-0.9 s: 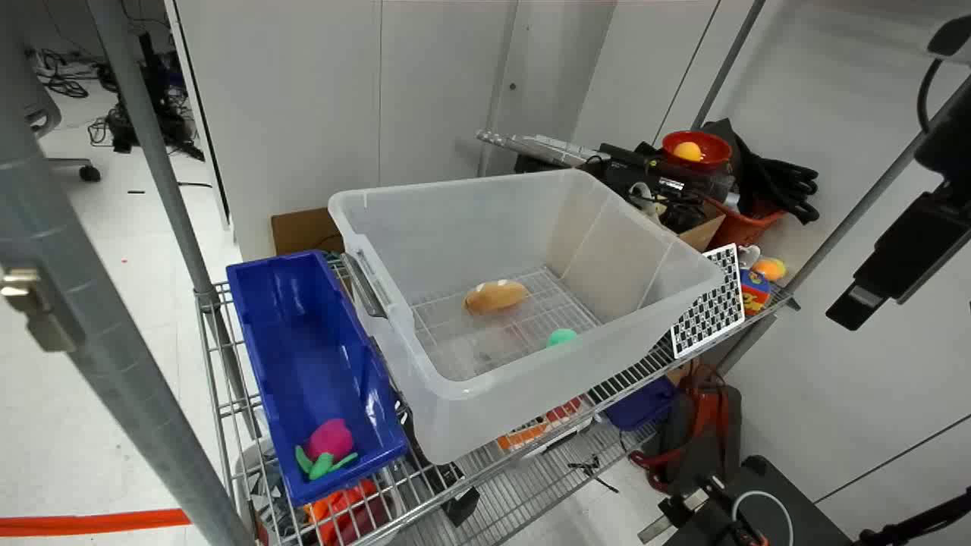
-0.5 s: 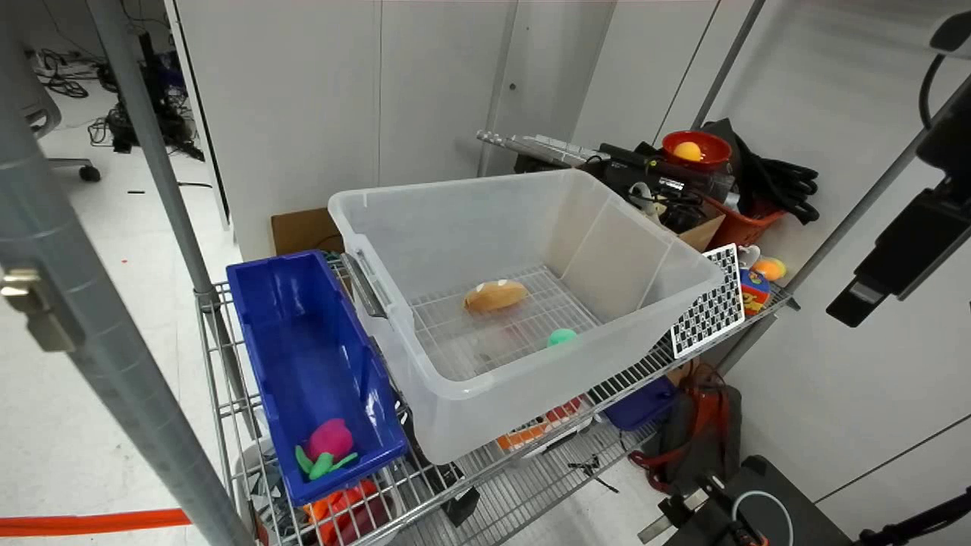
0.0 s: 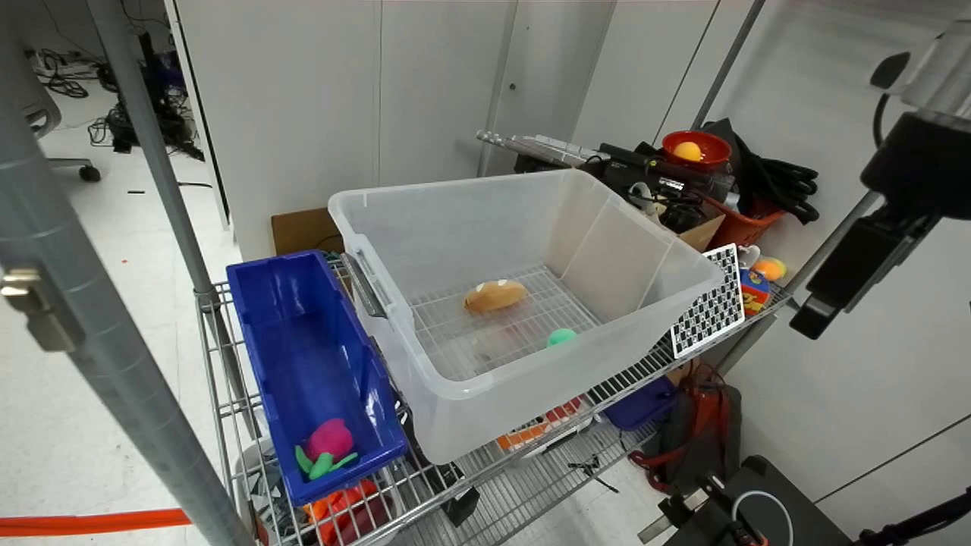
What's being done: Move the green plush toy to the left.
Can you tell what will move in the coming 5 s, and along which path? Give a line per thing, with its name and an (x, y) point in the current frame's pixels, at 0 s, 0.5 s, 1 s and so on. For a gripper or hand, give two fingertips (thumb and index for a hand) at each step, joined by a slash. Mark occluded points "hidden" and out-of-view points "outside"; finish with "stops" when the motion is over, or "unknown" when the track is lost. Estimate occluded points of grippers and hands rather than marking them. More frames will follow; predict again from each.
green round plush toy: (563, 343) (563, 343) (563, 343) (563, 343) (563, 343) (563, 343) (563, 343) (552, 315) (479, 281) (466, 340) (474, 381)
human hand: outside outside (859, 447)/(828, 440) (847, 453)/(819, 444) (843, 459)/(815, 458) (825, 482)/(798, 480) (847, 452)/(818, 450) (906, 450)/(874, 449) outside outside outside
gripper: (842, 302)/(804, 330) (720, 263)/(668, 274) (635, 288)/(583, 291) (581, 342)/(533, 347) (581, 333)/(535, 339) (601, 350)/(556, 359) (576, 353)/(556, 359) (567, 329)/(561, 331) (491, 298)/(485, 299) (473, 359)/(465, 361) (487, 411)/(479, 414)

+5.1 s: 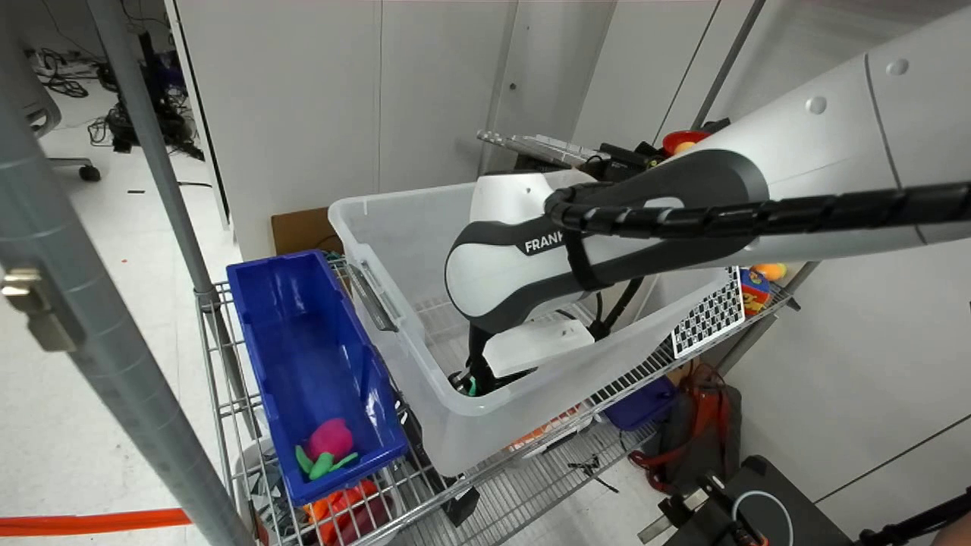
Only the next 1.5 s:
gripper: (494, 418)/(487, 420) (509, 431)/(494, 437) (525, 405)/(484, 419) (558, 353)/(509, 366)

